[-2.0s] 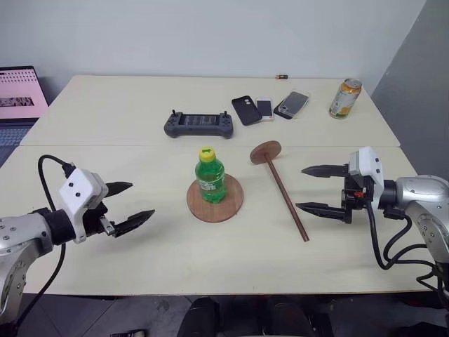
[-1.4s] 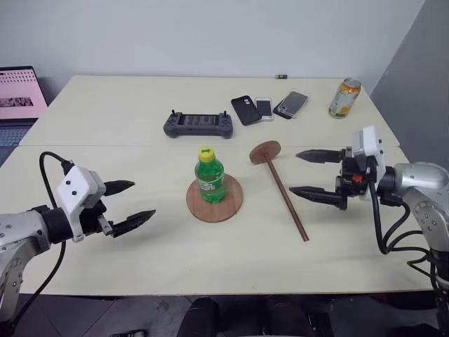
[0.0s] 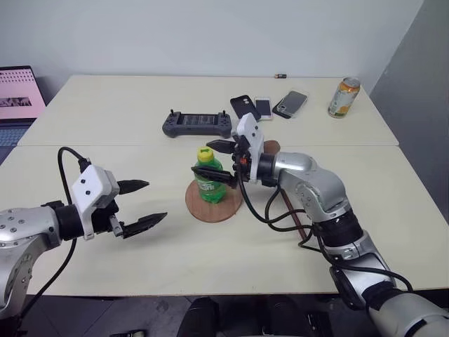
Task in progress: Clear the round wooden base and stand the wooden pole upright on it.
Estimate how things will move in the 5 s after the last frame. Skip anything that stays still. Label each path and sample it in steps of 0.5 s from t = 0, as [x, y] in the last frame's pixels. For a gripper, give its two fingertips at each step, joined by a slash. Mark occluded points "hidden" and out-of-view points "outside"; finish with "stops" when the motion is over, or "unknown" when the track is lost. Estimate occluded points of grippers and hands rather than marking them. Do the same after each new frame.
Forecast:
green soda bottle with yellow cap: [210, 177] [222, 163] [237, 146] [330, 128] [354, 148] [362, 153] stops
wooden pole with round top: [278, 181] [279, 181] [280, 181] [280, 181] [276, 180] [275, 180] [274, 180] [274, 180] [274, 180] [274, 179] [268, 162]
left gripper: [149, 183]/[168, 213] [164, 171]/[181, 202] [181, 155]/[199, 188] [230, 149]/[243, 186] [245, 150]/[257, 187] [233, 157]/[246, 192] [194, 167]/[207, 199] [189, 181]/[201, 213] [204, 183]/[216, 217] [214, 183]/[226, 217] [208, 185]/[221, 219]
right gripper: [206, 144]/[191, 168] [220, 134]/[208, 150] [238, 121]/[230, 128] [336, 101]/[328, 108] [359, 122]/[353, 127] [368, 111]/[348, 124] [353, 84]/[325, 110] [282, 156]/[264, 175] [273, 164]/[257, 182] [269, 172]/[261, 182] [263, 160]/[259, 166]

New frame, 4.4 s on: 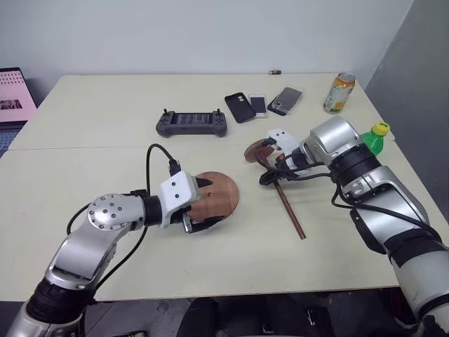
wooden pole with round top: [274, 180] [274, 177] [244, 104] [224, 119] [204, 134] [196, 144] [196, 147] [195, 148] [195, 149] [196, 149] [200, 150]
left gripper: [213, 183]/[225, 216] [215, 187]/[227, 221] [180, 180]/[196, 211] [171, 185]/[188, 216] [162, 190]/[179, 220] stops
right gripper: [269, 172]/[260, 183] [270, 173]/[266, 179] [236, 107]/[234, 114] [217, 122]/[213, 129] [197, 138]/[192, 144] [190, 149]/[184, 155] [190, 152]/[184, 159] [189, 152]/[184, 158] [188, 151]/[184, 158] [191, 151]/[186, 157] [193, 151]/[189, 157]

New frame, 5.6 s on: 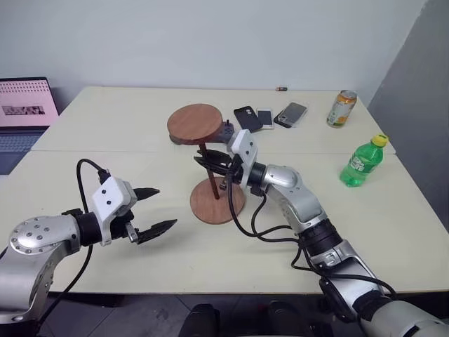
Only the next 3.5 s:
wooden pole with round top: [203, 150] [207, 152] [210, 153] [212, 153] [210, 152] [208, 152] [205, 150] [201, 148]
right gripper: [196, 151]/[193, 157] [200, 153]/[197, 159] [203, 154]/[200, 160] [204, 155]/[201, 161] [203, 155]/[199, 161] [201, 155]/[198, 161] [206, 165]/[201, 176] [213, 178]/[204, 194]

